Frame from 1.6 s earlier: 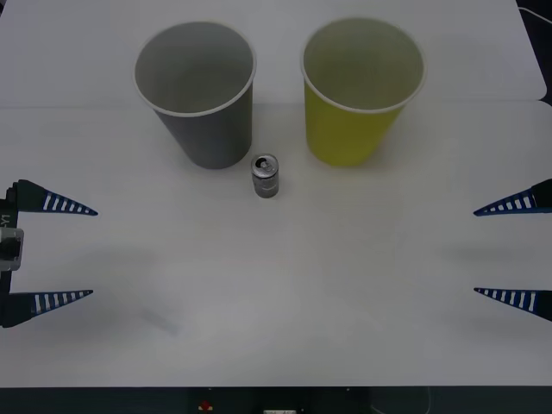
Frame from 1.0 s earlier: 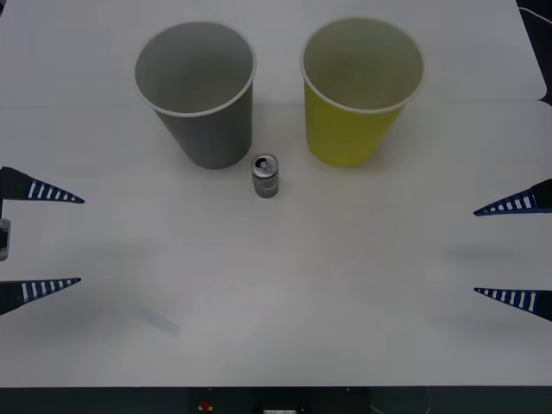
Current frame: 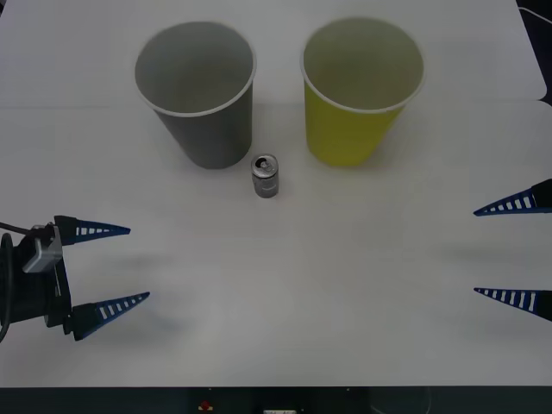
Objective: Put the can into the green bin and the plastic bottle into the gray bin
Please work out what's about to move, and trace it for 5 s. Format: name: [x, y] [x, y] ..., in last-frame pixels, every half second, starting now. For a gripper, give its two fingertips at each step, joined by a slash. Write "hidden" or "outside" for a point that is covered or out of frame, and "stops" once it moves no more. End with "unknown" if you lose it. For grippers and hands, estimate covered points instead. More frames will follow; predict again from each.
Pepsi can: [265, 176] [265, 176] [265, 176] [265, 176] [265, 176] [265, 176] [265, 176] [265, 176] [264, 176] [264, 177] [254, 191]
robot's left gripper: [147, 292]/[130, 233] [194, 281]/[167, 237] [230, 251]/[193, 222] [248, 226]/[203, 204] [268, 206]/[224, 185] [280, 192]/[236, 172] [287, 183]/[243, 164] [293, 179]/[249, 161] [286, 176]/[261, 165] [275, 171]/[272, 170] [268, 181]/[265, 180]

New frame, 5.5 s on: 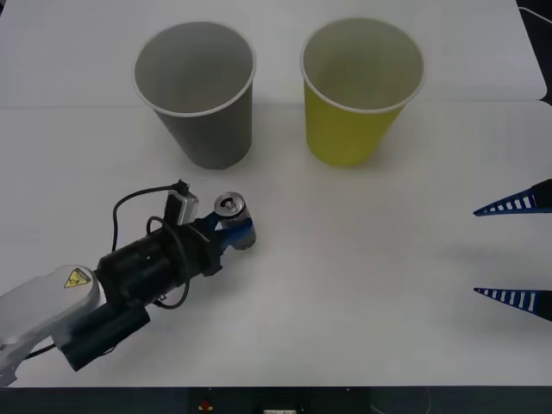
Pepsi can: [235, 221] [203, 226] [200, 183] [199, 136] [228, 83] [305, 42] [361, 31] [370, 55] [352, 116] stops
robot's left gripper: [248, 216]/[246, 214] [217, 224]/[215, 222] [214, 185]/[212, 183] [213, 141]/[210, 138] [246, 84]/[243, 81] [324, 35]/[321, 32] [385, 31]/[382, 29] [393, 37]/[381, 27] [403, 54]/[360, 14] [381, 67]/[342, 20] [313, 115]/[281, 54]

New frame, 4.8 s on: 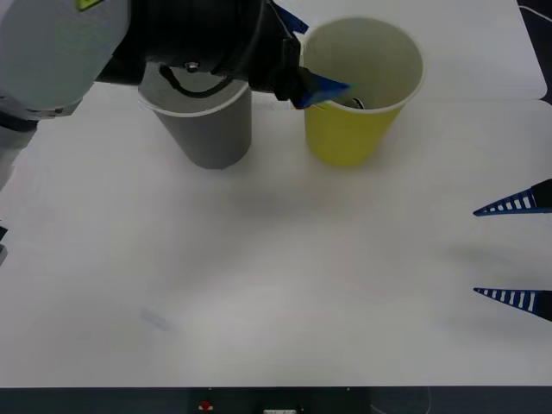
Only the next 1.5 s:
robot's left gripper: [344, 89]/[309, 33] [264, 168]/[237, 103] [204, 235]/[188, 166] [164, 272]/[158, 199]

